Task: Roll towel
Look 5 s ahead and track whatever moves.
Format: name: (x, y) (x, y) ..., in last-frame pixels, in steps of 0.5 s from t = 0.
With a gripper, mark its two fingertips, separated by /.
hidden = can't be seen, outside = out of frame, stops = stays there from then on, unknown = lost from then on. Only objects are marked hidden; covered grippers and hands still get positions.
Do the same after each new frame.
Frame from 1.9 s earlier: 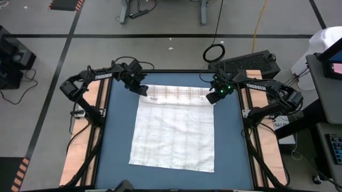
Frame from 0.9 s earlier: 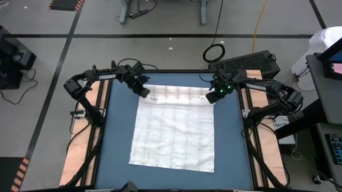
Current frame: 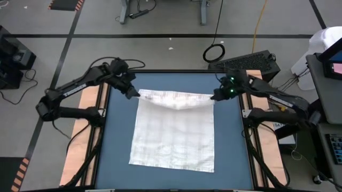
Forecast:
white plaid towel: (174, 131) (173, 133) (173, 135) (173, 137) (173, 137) (173, 138) (174, 139) (174, 139) stops
robot's left gripper: (140, 95)/(140, 95) (136, 104)/(136, 104) (133, 112)/(133, 112) (131, 119)/(131, 120) (129, 126)/(129, 126) (130, 129)/(130, 130) (128, 136)/(128, 137) (130, 139)/(130, 139) (130, 140)/(130, 141) (130, 142)/(130, 143) (129, 149)/(129, 149)
robot's right gripper: (210, 98)/(210, 98) (215, 112)/(215, 112) (216, 122)/(216, 122) (218, 131)/(218, 131) (221, 137)/(221, 137) (223, 144)/(223, 144) (221, 153)/(221, 153) (220, 158)/(220, 158) (217, 162)/(217, 162) (216, 164)/(216, 164) (216, 168)/(216, 168)

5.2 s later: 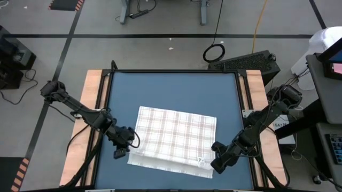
white plaid towel: (173, 142) (173, 146) (173, 148) stops
robot's left gripper: (128, 151)/(128, 151) (126, 155)/(126, 155) (127, 151)/(127, 151) (129, 148)/(129, 149) (128, 155)/(128, 156) (127, 159)/(126, 162) (129, 158)/(128, 163) (132, 158)/(131, 163) (135, 163)/(134, 169) (131, 167)/(129, 172) (143, 149)/(143, 154)
robot's right gripper: (217, 169)/(217, 169) (215, 175)/(216, 175) (215, 174)/(215, 174) (213, 176)/(213, 176) (211, 179)/(212, 179) (213, 185)/(215, 182) (209, 182)/(210, 180) (206, 185)/(206, 185) (208, 188)/(208, 188) (209, 189)/(209, 189) (211, 180)/(211, 180)

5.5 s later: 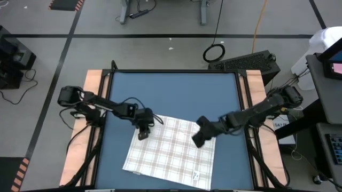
white plaid towel: (172, 150) (172, 144) (172, 138) (171, 135) (171, 135) (171, 134) (172, 132) (172, 129) stops
robot's left gripper: (149, 130)/(150, 132) (155, 109)/(155, 110) (154, 112)/(154, 113) (144, 130)/(144, 131) (146, 121)/(146, 123) (151, 116)/(152, 117) (144, 123)/(145, 124) (143, 119)/(144, 120) (150, 107)/(151, 108) (143, 115)/(143, 117) (147, 132)/(144, 137)
robot's right gripper: (194, 139)/(194, 139) (190, 128)/(190, 128) (197, 128)/(197, 128) (203, 130)/(203, 130) (202, 145)/(202, 145) (198, 144)/(198, 144) (200, 131)/(200, 131) (204, 138)/(204, 138) (202, 138)/(202, 138) (194, 138)/(194, 138) (174, 140)/(174, 140)

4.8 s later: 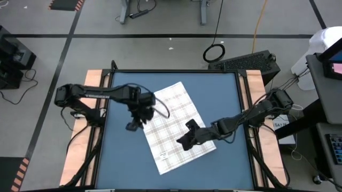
white plaid towel: (173, 127) (173, 127) (173, 127) (173, 127) (173, 127) (173, 127) (173, 127) (173, 127) (172, 130) (171, 132) (170, 134)
robot's left gripper: (145, 124)/(143, 128) (145, 141)/(141, 146) (141, 147)/(138, 152) (138, 147)/(135, 153) (135, 148)/(132, 154) (138, 149)/(135, 155) (138, 149)/(135, 155) (139, 147)/(137, 153) (142, 146)/(140, 151) (147, 159)/(142, 169) (151, 169)/(145, 180)
robot's right gripper: (177, 141)/(177, 141) (173, 147)/(173, 147) (164, 173)/(166, 168) (155, 183)/(156, 176) (160, 177)/(161, 170) (160, 176)/(161, 169) (160, 174)/(161, 168) (162, 173)/(162, 167) (162, 173)/(162, 173) (159, 177)/(159, 177) (155, 178)/(155, 178)

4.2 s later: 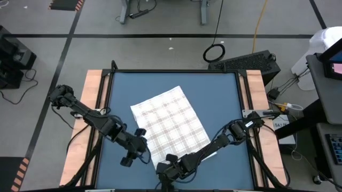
white plaid towel: (172, 131) (171, 133) (170, 135) (169, 137) (168, 138) (168, 138) (168, 138) (168, 138) (169, 138) (170, 139) (173, 140)
robot's left gripper: (146, 151)/(143, 158) (146, 164)/(140, 174) (151, 172)/(145, 182) (154, 170)/(151, 177) (152, 176)/(152, 177) (154, 175)/(154, 175) (154, 173)/(154, 173) (156, 170)/(156, 170) (156, 169)/(156, 169) (155, 169)/(153, 171) (145, 142)/(142, 148)
robot's right gripper: (161, 176)/(161, 176) (158, 176)/(158, 176) (154, 178)/(154, 178) (153, 176)/(153, 175) (153, 178)/(154, 177) (156, 184)/(159, 175) (156, 177)/(159, 169) (155, 171)/(158, 164) (156, 169)/(157, 166) (157, 170)/(158, 169) (172, 181)/(172, 181)

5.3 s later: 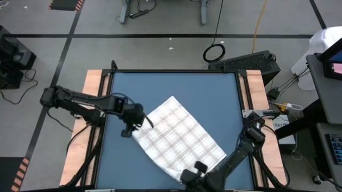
robot's left gripper: (140, 124)/(138, 130) (134, 129)/(130, 134) (139, 136)/(134, 143) (137, 137)/(133, 144) (136, 140)/(135, 142) (130, 148)/(130, 148) (133, 147)/(133, 147) (148, 147)/(148, 148) (153, 142)/(148, 146) (135, 134)/(131, 138) (132, 151)/(126, 154)
robot's right gripper: (185, 180)/(185, 180) (200, 173)/(200, 173) (200, 173)/(200, 173) (199, 171)/(199, 171) (199, 171)/(199, 171) (199, 171)/(199, 171) (196, 168)/(196, 168) (195, 169)/(195, 169) (193, 171)/(193, 171) stops

